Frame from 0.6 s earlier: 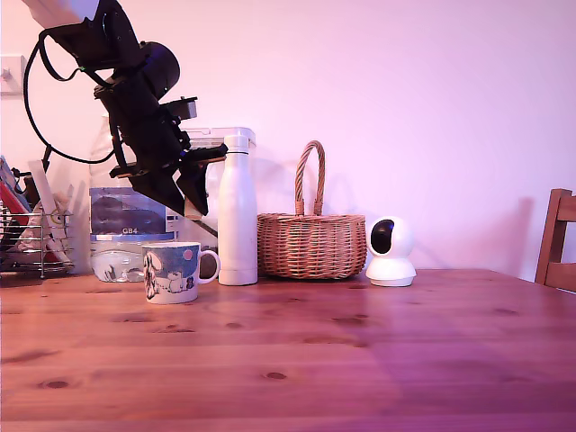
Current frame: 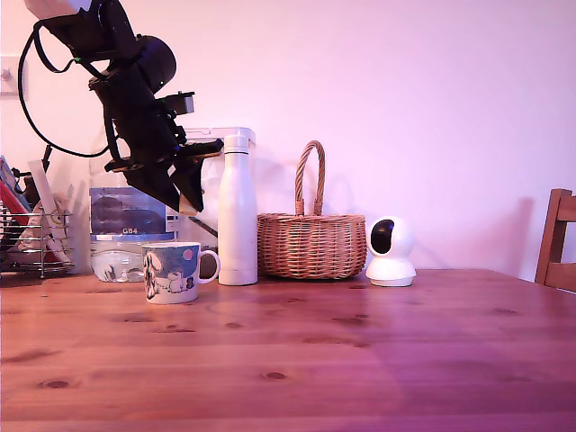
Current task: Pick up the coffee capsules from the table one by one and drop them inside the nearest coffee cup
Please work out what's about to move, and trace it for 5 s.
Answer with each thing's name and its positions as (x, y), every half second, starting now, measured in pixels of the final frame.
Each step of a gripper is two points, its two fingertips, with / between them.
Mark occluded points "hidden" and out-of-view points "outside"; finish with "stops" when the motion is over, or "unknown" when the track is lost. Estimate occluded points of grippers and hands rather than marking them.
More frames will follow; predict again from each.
beige coffee capsule: (187, 204) (169, 185) (150, 167) (159, 169) (166, 200) (169, 217) hidden hidden hidden hidden hidden
black robot gripper: (182, 213)/(202, 212) (163, 194)/(184, 193) (144, 175)/(166, 175) (150, 177)/(174, 178) (158, 208)/(179, 208) (161, 224)/(183, 224) (161, 223)/(184, 223) (162, 223)/(185, 223) (160, 203)/(180, 203) (153, 156)/(165, 155) (148, 118)/(153, 116)

